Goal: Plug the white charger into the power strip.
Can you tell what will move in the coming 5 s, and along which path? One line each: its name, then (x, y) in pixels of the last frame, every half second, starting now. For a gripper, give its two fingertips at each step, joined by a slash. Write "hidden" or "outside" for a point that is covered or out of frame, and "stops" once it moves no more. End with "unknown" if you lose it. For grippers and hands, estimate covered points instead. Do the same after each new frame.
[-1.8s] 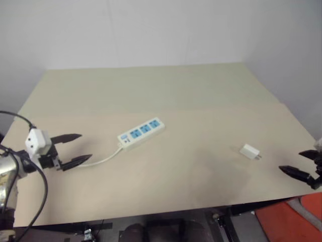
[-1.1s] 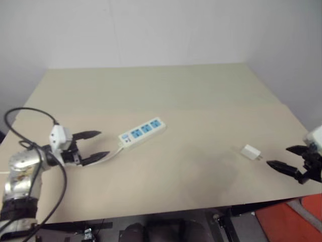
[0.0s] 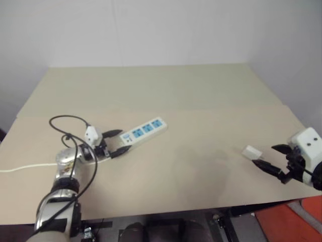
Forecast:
white power strip with blue sockets: (143, 133) (143, 133) (143, 133) (145, 133) (149, 137) (149, 139) (152, 145) (156, 151) (158, 155) stops
white charger: (252, 152) (252, 152) (252, 152) (252, 152) (252, 152) (252, 152) (252, 152) (252, 152) (252, 152) (252, 152) (243, 140)
left gripper: (123, 130)/(132, 145) (125, 130)/(134, 145) (127, 130)/(136, 145) (129, 132)/(137, 144) (132, 135)/(139, 148) (131, 136)/(138, 150) (134, 139)/(137, 156) (137, 144)/(140, 162) (139, 147)/(141, 166) stops
right gripper: (271, 147)/(252, 160) (268, 146)/(249, 160) (265, 146)/(247, 160) (263, 146)/(244, 160) (249, 147)/(232, 162) (256, 144)/(240, 158) (247, 135)/(237, 150) (249, 138)/(240, 153) (249, 141)/(241, 154) (252, 142)/(242, 153) (241, 132)/(233, 142)

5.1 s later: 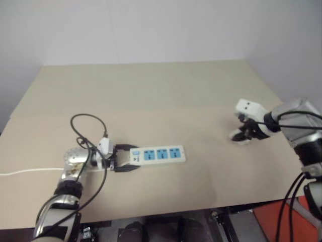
white power strip with blue sockets: (158, 155) (162, 160) (167, 163) (166, 165) (166, 165) (166, 165) (166, 165) (166, 166) (166, 166) (166, 166) (165, 163)
white charger: (240, 137) (170, 129) (152, 150) (153, 153) (156, 153) (157, 155) stops
left gripper: (139, 147)/(140, 166) (143, 150)/(144, 170) (148, 154)/(150, 174) (146, 156)/(148, 176) stops
right gripper: (238, 130)/(231, 140) (167, 120)/(163, 130) (148, 143)/(145, 154) (150, 145)/(147, 155) (152, 146)/(149, 156) (153, 148)/(151, 158) (153, 149)/(151, 159) (153, 150)/(151, 161) (155, 148)/(154, 161) (161, 147)/(161, 167) (196, 148)/(196, 169)

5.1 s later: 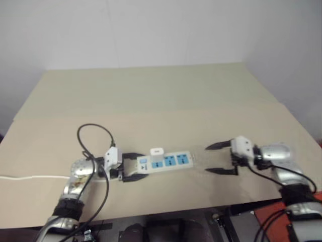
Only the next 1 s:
left gripper: (146, 155)/(148, 175) (145, 154)/(148, 175) (119, 150)/(119, 175)
right gripper: (205, 149)/(204, 169) (217, 145)/(215, 167) (228, 142)/(225, 166)

